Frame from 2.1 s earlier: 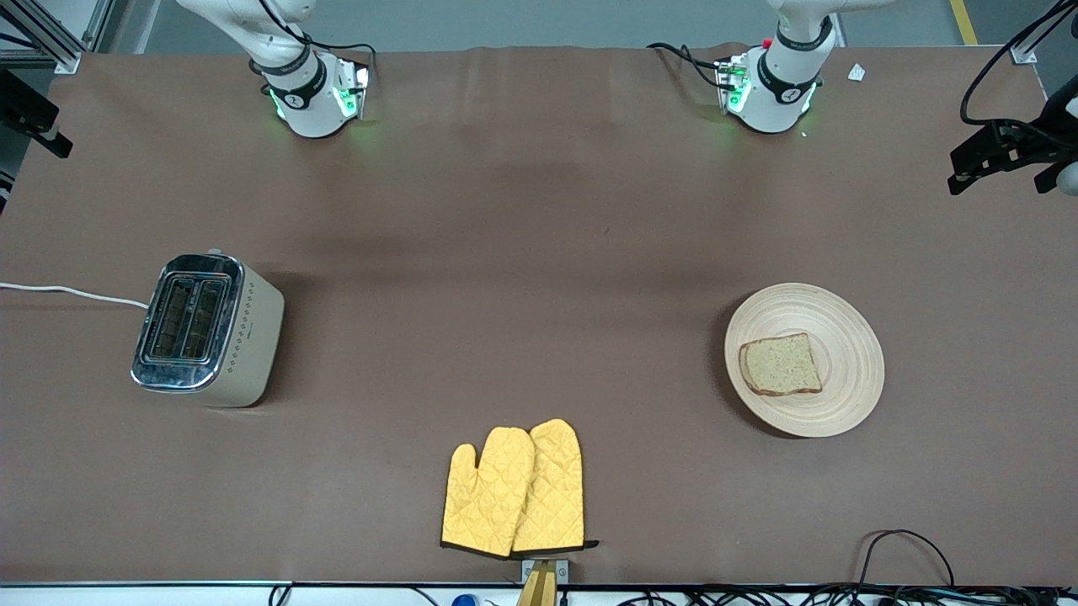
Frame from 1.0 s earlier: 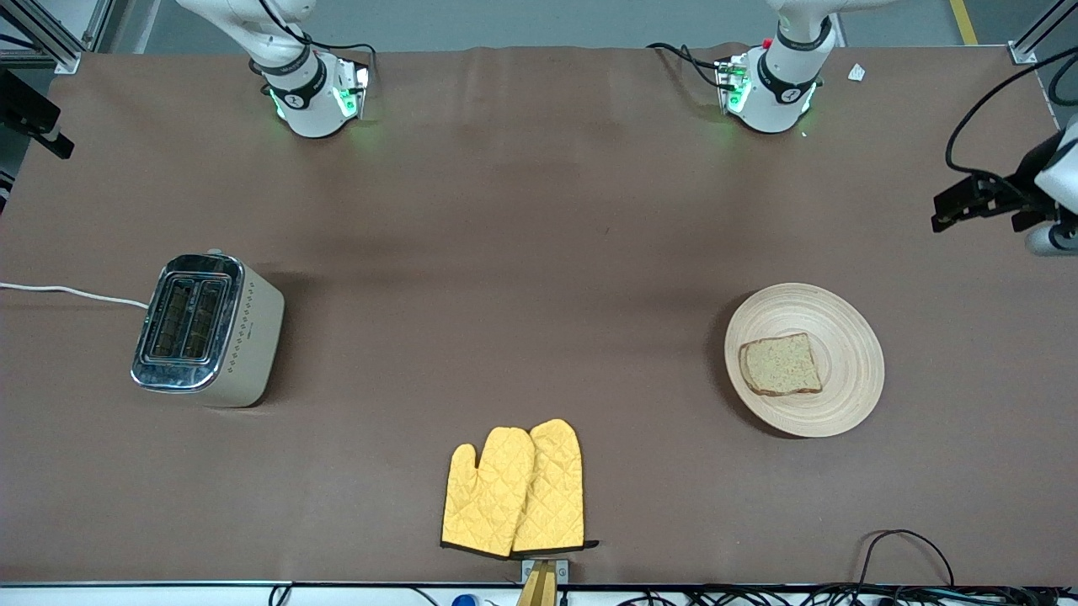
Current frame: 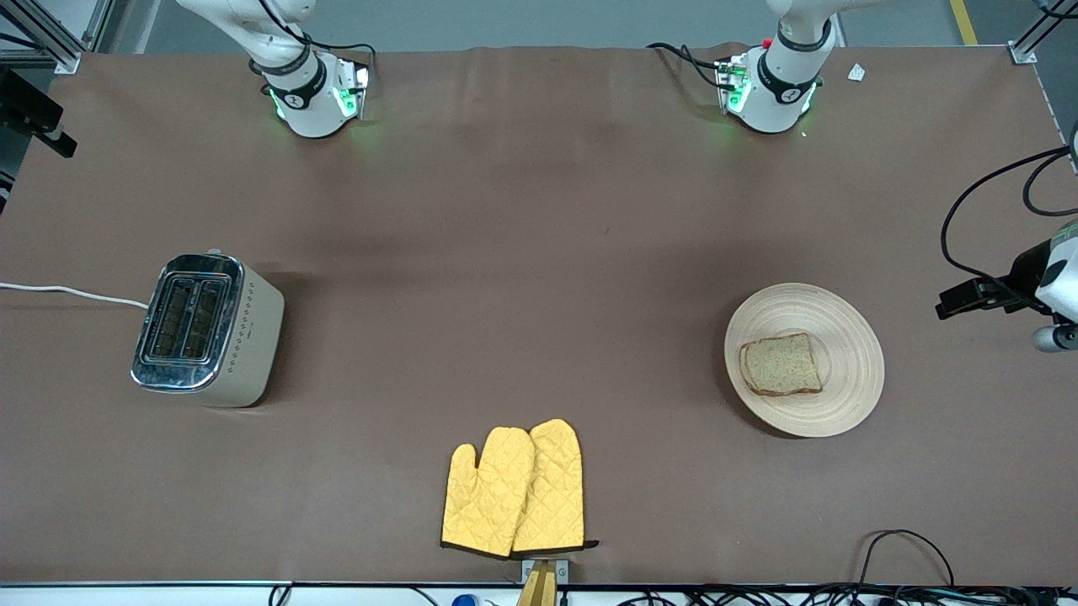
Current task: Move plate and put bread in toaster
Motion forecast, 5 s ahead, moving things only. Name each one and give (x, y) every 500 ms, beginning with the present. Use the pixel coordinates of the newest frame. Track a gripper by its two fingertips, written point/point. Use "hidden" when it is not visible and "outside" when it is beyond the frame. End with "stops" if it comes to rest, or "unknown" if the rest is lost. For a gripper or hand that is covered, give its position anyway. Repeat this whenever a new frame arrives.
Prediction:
round wooden plate: (803, 360) (803, 360) (803, 360) (803, 360) (803, 360) (803, 360) (803, 360) (802, 360) (797, 358) (783, 356) (764, 354)
slice of bread: (780, 365) (780, 365) (780, 365) (780, 365) (780, 365) (780, 365) (780, 365) (778, 365) (772, 363) (757, 361) (737, 359)
robot's left gripper: (941, 313)/(1001, 307) (922, 333)/(966, 330) (912, 346)/(945, 348) (897, 348)/(921, 354) (888, 352)/(904, 359) (880, 353)/(893, 360) (868, 352)/(879, 358) (857, 354)/(864, 358) (856, 353)/(859, 355) (858, 350)/(859, 351) (829, 352)/(830, 354)

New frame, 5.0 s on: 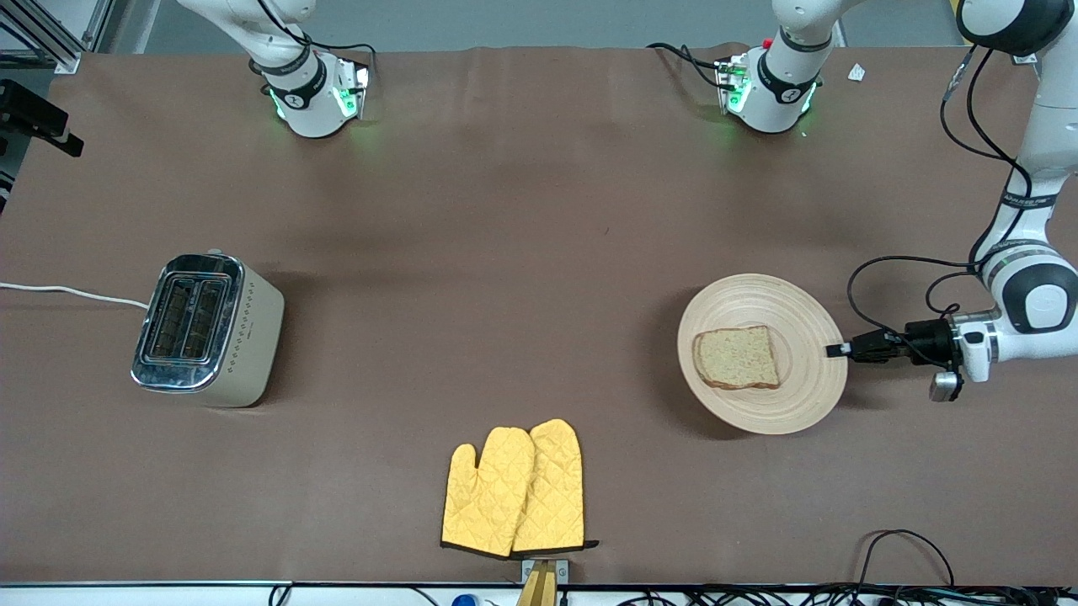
round wooden plate: (763, 353) (683, 340) (610, 341) (561, 333) (547, 334) stops
slice of bread: (736, 359) (656, 344) (583, 345) (537, 336) (524, 336) stops
robot's left gripper: (826, 353)/(827, 354) (752, 346)/(752, 348) (677, 350)/(679, 351) (625, 339)/(627, 341) (608, 339)/(610, 340) (606, 340)/(612, 343) (652, 356)/(667, 366) (753, 377)/(781, 386) (855, 345)/(904, 353) (911, 274)/(975, 276) (937, 211)/(1009, 211)
robot's right gripper: (8, 149)/(79, 151) (7, 153)/(79, 154) (9, 155)/(79, 157) (17, 167)/(85, 170) (95, 222)/(153, 221) (198, 265)/(247, 266) (269, 299)/(313, 300) (367, 320)/(409, 325) (420, 319)/(461, 326) (443, 315)/(485, 326) (453, 316)/(496, 330)

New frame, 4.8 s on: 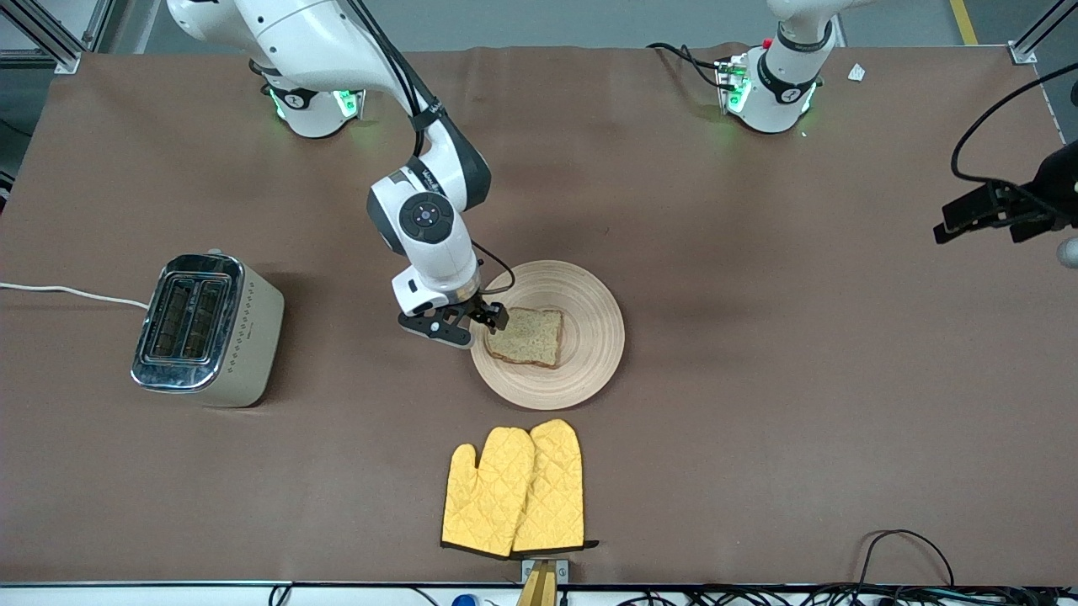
slice of bread: (524, 337) (524, 337) (524, 337) (524, 337) (524, 337) (524, 337) (524, 337) (524, 337) (524, 338) (513, 334) (483, 323)
robot's left gripper: (939, 235)/(1009, 235) (922, 174)/(996, 174) (909, 163)/(981, 164) (911, 173)/(984, 174) (912, 182)/(985, 183) stops
robot's right gripper: (449, 317)/(492, 330) (464, 313)/(504, 329) (468, 318)/(504, 332) (473, 321)/(502, 333) (476, 323)/(500, 333) (479, 324)/(502, 334) (483, 325)/(500, 333) stops

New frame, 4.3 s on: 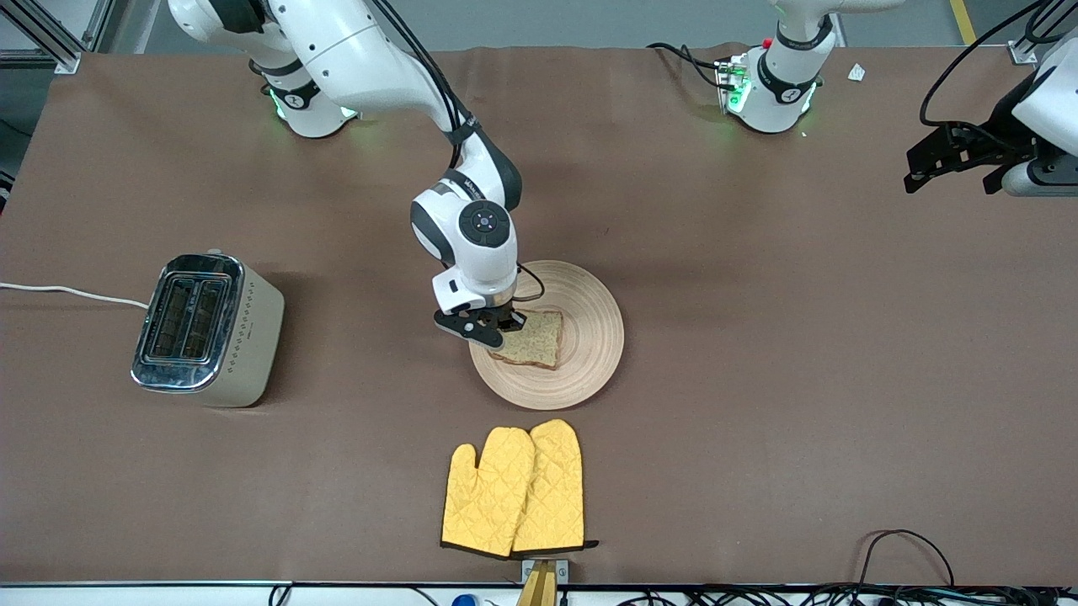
slice of bread: (524, 338) (493, 327) (463, 316) (425, 305) (344, 300) (264, 296) (204, 300) (177, 307) (155, 313) stops
robot's right gripper: (492, 330)/(493, 331) (492, 329)/(494, 329) (472, 308)/(473, 309) (393, 283)/(395, 284) (300, 284)/(302, 284) (226, 279)/(228, 280) (169, 279)/(171, 280) (144, 283)/(146, 284) (129, 291)/(131, 292) (133, 294)/(136, 295) (139, 293)/(142, 294)

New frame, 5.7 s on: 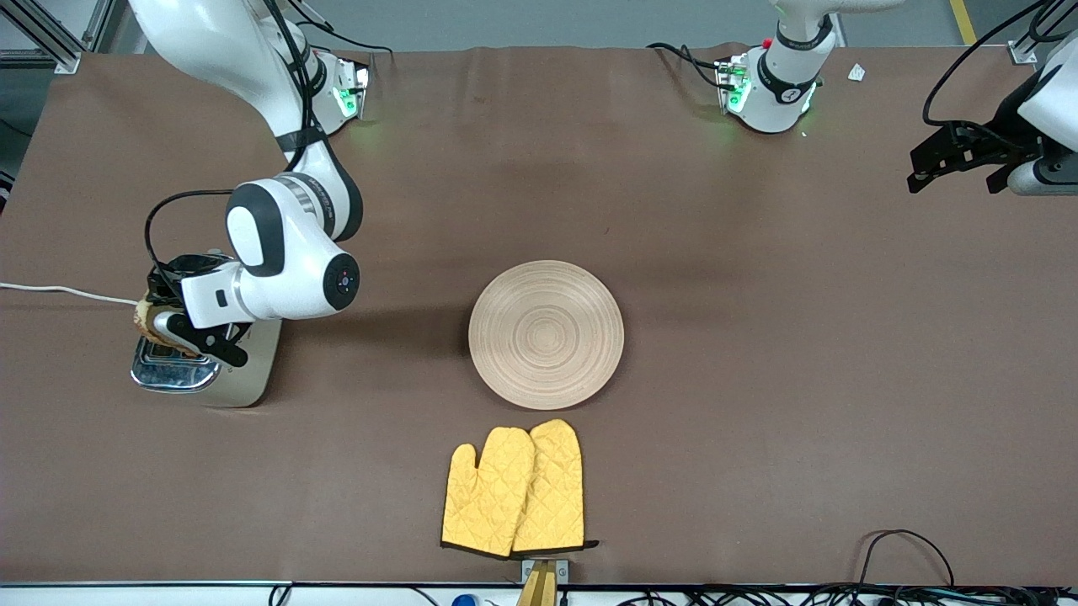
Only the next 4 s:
slice of bread: (167, 323) (174, 328) (179, 329) (190, 327) stops
robot's right gripper: (148, 296)/(150, 297) (159, 302)/(160, 304) (161, 308)/(163, 309) (157, 305)/(176, 318) (136, 291)/(184, 325) (126, 267)/(187, 304) (103, 225)/(169, 264) outside/(66, 224) outside/(47, 193)

